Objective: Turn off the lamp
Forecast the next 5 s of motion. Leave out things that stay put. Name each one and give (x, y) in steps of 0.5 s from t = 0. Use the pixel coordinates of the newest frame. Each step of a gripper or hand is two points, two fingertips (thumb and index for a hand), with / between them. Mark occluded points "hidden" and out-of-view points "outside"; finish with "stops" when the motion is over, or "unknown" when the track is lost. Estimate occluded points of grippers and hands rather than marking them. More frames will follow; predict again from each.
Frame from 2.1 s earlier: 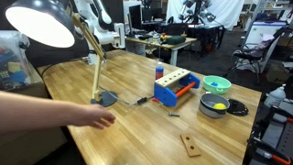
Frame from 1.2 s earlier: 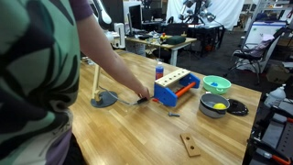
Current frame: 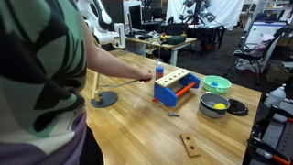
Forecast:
black inline lamp switch: (144, 80) (140, 95) (138, 104) (139, 107) (140, 106) (143, 104) stops
human hand: (149, 77)/(150, 80) (144, 90)/(142, 96) (139, 100)/(142, 105) (142, 107)/(144, 104) (137, 105)/(141, 106) (136, 114)/(134, 108) (132, 105)/(137, 104) (133, 101)/(136, 100) (131, 108)/(135, 108) (131, 109)/(136, 111) outside

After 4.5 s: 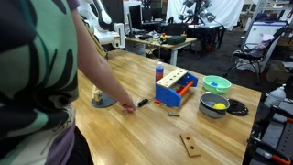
gripper: (291, 2)/outside (291, 2)/outside (291, 2)/outside (291, 2)/outside (291, 2)/outside (291, 2)/outside (291, 2)/outside (291, 2)/outside (291, 2)/outside (254, 7)/(236, 2) (222, 12)/(203, 7)

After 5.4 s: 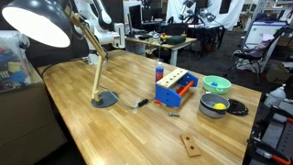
gripper: (221, 13)/(202, 7) (188, 23)/(168, 22) (180, 25)/(160, 25) (178, 25)/(158, 25) (160, 28)/(141, 31) (144, 42)/(125, 46) (141, 46)/(122, 51) (144, 51)/(126, 55) (145, 64)/(129, 69) (147, 75)/(131, 81) (146, 75)/(131, 80)

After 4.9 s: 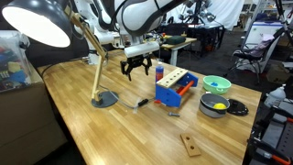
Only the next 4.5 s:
gripper: (146, 75)/(131, 80) (147, 79)/(132, 84) (148, 92)/(137, 98) (145, 98)/(141, 100) (144, 100)/(144, 100) (145, 101)/(145, 101) (143, 99)/(143, 99) (132, 88)/(132, 88) (126, 77)/(126, 77) (127, 71)/(124, 72)

